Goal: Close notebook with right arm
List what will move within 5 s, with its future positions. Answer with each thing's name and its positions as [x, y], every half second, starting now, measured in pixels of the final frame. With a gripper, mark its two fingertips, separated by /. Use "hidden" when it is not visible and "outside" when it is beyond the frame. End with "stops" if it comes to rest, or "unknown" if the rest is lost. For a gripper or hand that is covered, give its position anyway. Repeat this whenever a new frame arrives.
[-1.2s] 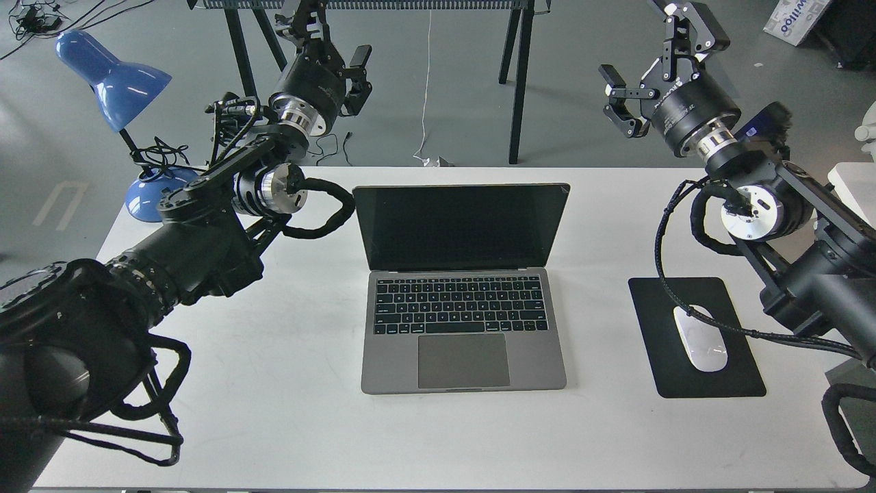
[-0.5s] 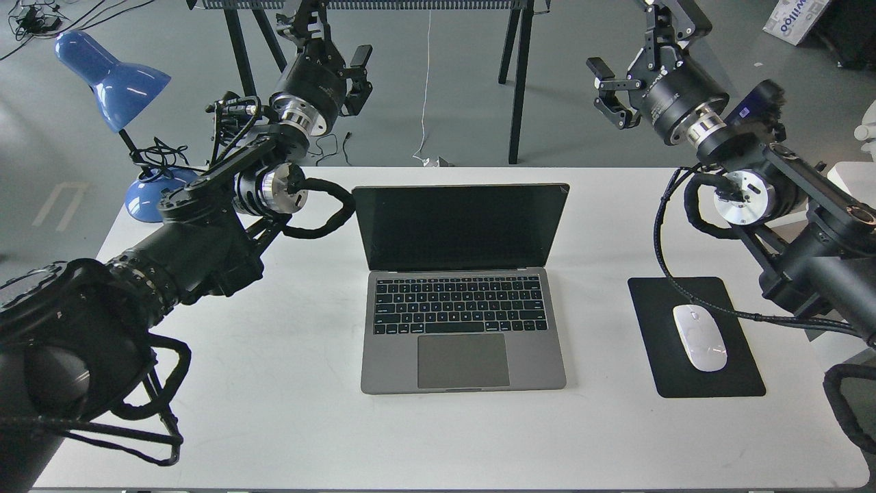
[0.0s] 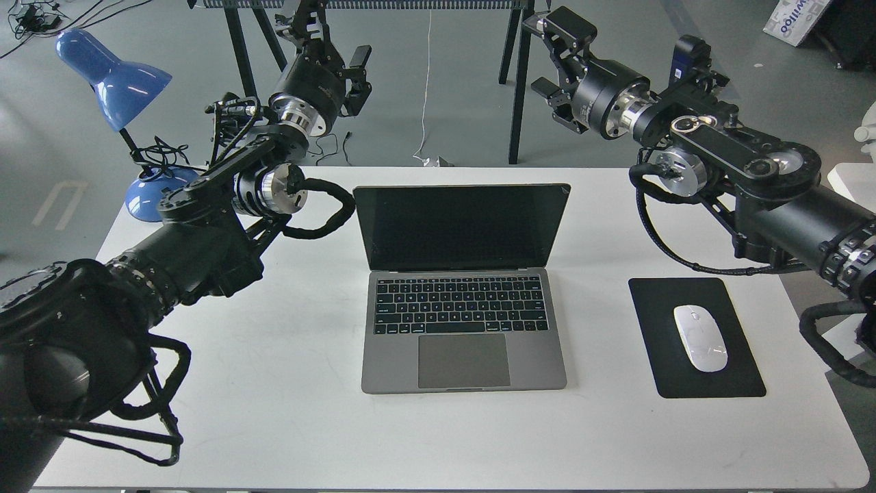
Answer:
grey laptop: [461, 289] [461, 289] [461, 289] [461, 290] [461, 311] [461, 329] stops
robot's right gripper: [522, 27]/[531, 83] [493, 67]/[519, 109] [475, 83]/[500, 126] [432, 106]/[458, 148] [401, 147]/[429, 188] [422, 213]/[446, 253] [435, 275]/[461, 313] [446, 306]/[474, 341] [452, 323]/[481, 356] [443, 204]/[462, 247] outside/[557, 51]

